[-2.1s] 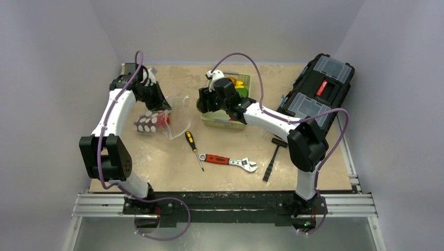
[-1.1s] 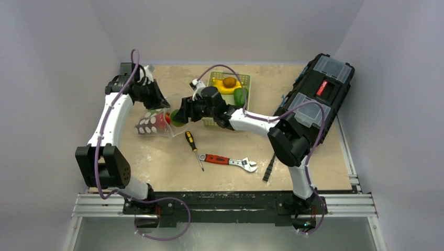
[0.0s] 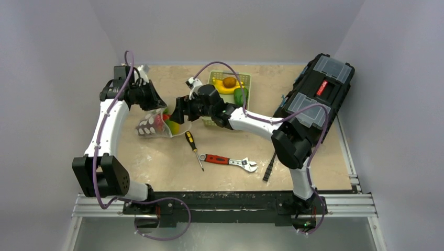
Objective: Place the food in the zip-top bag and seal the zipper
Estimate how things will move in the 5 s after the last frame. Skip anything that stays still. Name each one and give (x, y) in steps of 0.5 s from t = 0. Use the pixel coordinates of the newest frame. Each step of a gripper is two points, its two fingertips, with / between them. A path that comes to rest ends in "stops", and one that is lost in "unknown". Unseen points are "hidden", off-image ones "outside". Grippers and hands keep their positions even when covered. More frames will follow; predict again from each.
green bell pepper: (241, 96) (241, 96) hidden hidden hidden hidden hidden (228, 103) (204, 114) (177, 125) (174, 126)
robot's right gripper: (170, 118)/(183, 113) (185, 105)/(200, 98) (221, 95)/(238, 94) (228, 95)/(244, 92) (232, 97)/(248, 92) (234, 95)/(245, 91) (233, 96)/(244, 92) (221, 98)/(234, 95) (196, 105)/(206, 102) (173, 123)/(180, 119) (170, 119)/(179, 118)

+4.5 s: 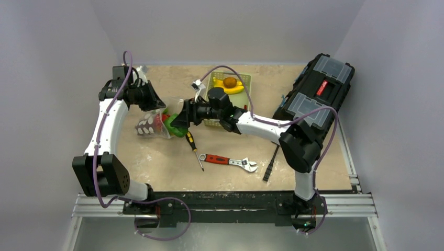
robot's right gripper: (173, 123)/(180, 119) (170, 119)/(178, 118) (163, 123)/(172, 122) (163, 125)/(176, 122) (167, 117)/(181, 112) (190, 105)/(205, 102) (217, 86)/(237, 87) (225, 83)/(244, 83) (221, 83)/(238, 83) (222, 83)/(232, 82) (221, 81)/(232, 80)

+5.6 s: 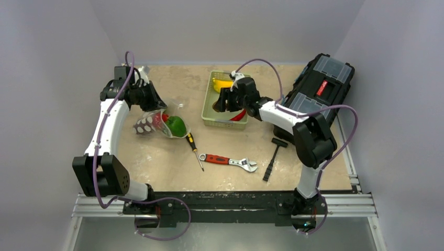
clear polka-dot zip-top bag: (163, 120) (159, 117) (157, 112) (163, 116) (173, 128) (180, 133) (178, 132) (178, 134) (179, 132) (175, 128) (163, 129)
green-yellow mango: hidden hidden hidden hidden hidden hidden hidden hidden hidden (187, 130) (170, 142)
green bell pepper: (176, 126) (170, 123) (166, 120) (172, 123) (187, 128) (194, 130) (191, 134) (191, 135) (184, 133) (168, 128) (159, 127)
brown kiwi: (218, 106) (188, 119) (168, 121) (164, 116) hidden hidden hidden hidden hidden hidden hidden
round red fruit: (160, 119) (157, 116) (155, 114) hidden (173, 128) (179, 135) (177, 133) (177, 134) (177, 135) hidden (171, 129)
dark purple fruit: (144, 125) (141, 120) (140, 113) (147, 119) (160, 137) (168, 148) (164, 147) (164, 148) (177, 146) (196, 142) (177, 147)
robot's left gripper: (166, 106)/(166, 106) (166, 106)/(166, 106) (165, 105)/(165, 105) (164, 104)/(164, 104) (172, 109)/(172, 108) (172, 110)/(172, 110) (172, 112)/(172, 112) (172, 114)/(173, 114) (171, 116)/(171, 116) (153, 120)/(153, 120) (146, 121)/(146, 121)
robot's right gripper: (215, 107)/(225, 106) (180, 130)/(188, 125) (160, 119)/(168, 116) (163, 115)/(171, 112) (167, 120)/(176, 115) (174, 127)/(190, 117) (199, 121)/(214, 118) (206, 132)/(214, 132) (203, 131)/(204, 131) (172, 112)/(172, 111) (166, 116)/(166, 116)

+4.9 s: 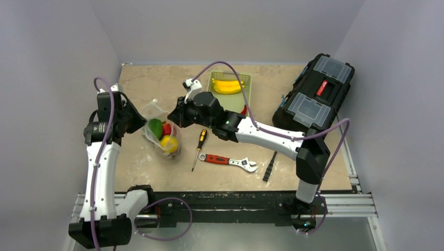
green bell pepper: (155, 128) (163, 123) stops
red chili pepper: (239, 114) (239, 114) (239, 114) (239, 114) (239, 114) (239, 115) (236, 114) (223, 106) (199, 94) (169, 110) (161, 117)
round red fruit: (166, 129) (179, 130) (179, 128) (180, 126) (180, 126) (180, 126) (180, 126) (180, 126) (180, 126) hidden hidden
dark purple fruit: (172, 149) (183, 144) stops
robot's right gripper: (169, 116)/(169, 116) (161, 119)/(169, 115) (202, 87)/(221, 85) (226, 102)/(240, 107) (231, 104)/(243, 111) (232, 109)/(242, 116) (236, 114)/(240, 117) (234, 101)/(235, 102) (203, 96)/(205, 95) (172, 112)/(173, 111) (163, 116)/(164, 116)

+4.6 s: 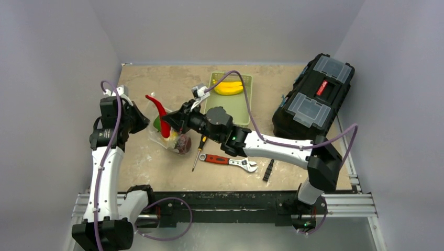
green-yellow mango: (171, 138) (171, 138) (171, 138) (172, 138) (173, 138) hidden hidden hidden (168, 141) (167, 141) (154, 136)
green bell pepper: (162, 123) (163, 122) (163, 122) (164, 122) (165, 123) (165, 124) (167, 124) hidden hidden (160, 126) (153, 121)
red chili pepper: (161, 114) (161, 117) (162, 120) (167, 119) (173, 117) (171, 118) (171, 118) hidden hidden hidden hidden
robot's left gripper: (148, 120)/(148, 120) (148, 120)/(148, 120) (148, 120)/(149, 120) (149, 120)/(149, 120) (150, 120)/(150, 120) (153, 123)/(153, 122) (160, 122)/(160, 122) (164, 123)/(164, 123) (158, 122)/(160, 120) (142, 117)/(156, 105) (150, 109)/(152, 109)
robot's right gripper: (164, 115)/(166, 114) (163, 115)/(165, 115) (165, 121)/(171, 118) (158, 123)/(174, 113) (173, 119)/(190, 106) (170, 121)/(184, 106) (159, 140)/(171, 121) (158, 140)/(173, 123) (165, 130)/(168, 128) (164, 131)/(165, 131) (161, 131)/(162, 130)

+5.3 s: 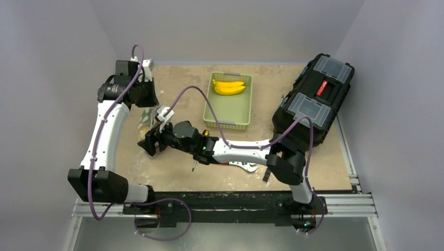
clear polka-dot zip-top bag: (153, 128) (161, 128) (168, 131) (172, 132) (172, 133) (178, 136) (186, 137) (178, 134) (171, 136) (175, 139) (176, 140)
green-yellow mango: (146, 133) (157, 126) (162, 126) (164, 127) (164, 127) (170, 135) (177, 137) (168, 134) (161, 136) (165, 140) (167, 142)
green bell pepper: (148, 118) (174, 117) (183, 122) (186, 125) (187, 126) (192, 130) (200, 131) (191, 126) (185, 129) (189, 133) (190, 135)
red chili pepper: hidden (169, 129) (176, 132) (179, 133) (180, 134) (183, 137) (188, 138) (178, 136) (172, 138) (177, 140) (180, 141)
round red fruit: hidden (167, 135) (173, 139) (177, 140) (178, 141) (182, 143) (191, 144) (184, 139) (177, 142) (180, 147) (182, 149)
dark purple fruit: hidden (154, 140) (157, 142) (160, 143) (160, 144) (165, 146) (174, 150) (166, 146) (158, 148) (161, 153) (162, 155)
robot's left gripper: (158, 103)/(158, 103) (174, 115)/(174, 115) (176, 115)/(176, 116) (178, 116)/(178, 116) (175, 114)/(181, 117) (169, 115)/(183, 127) (176, 111)/(186, 123) (174, 112)/(174, 113) (173, 120)/(173, 120) (177, 122)/(177, 123) (178, 123)/(178, 123)
robot's right gripper: (139, 142)/(151, 130) (185, 120)/(192, 104) (189, 123)/(190, 105) (187, 117)/(186, 106) (183, 115)/(183, 111) (185, 115)/(184, 114) (185, 115)/(185, 114) (177, 111)/(177, 109) (187, 119)/(187, 103) (188, 117)/(187, 107) (189, 119)/(188, 113)

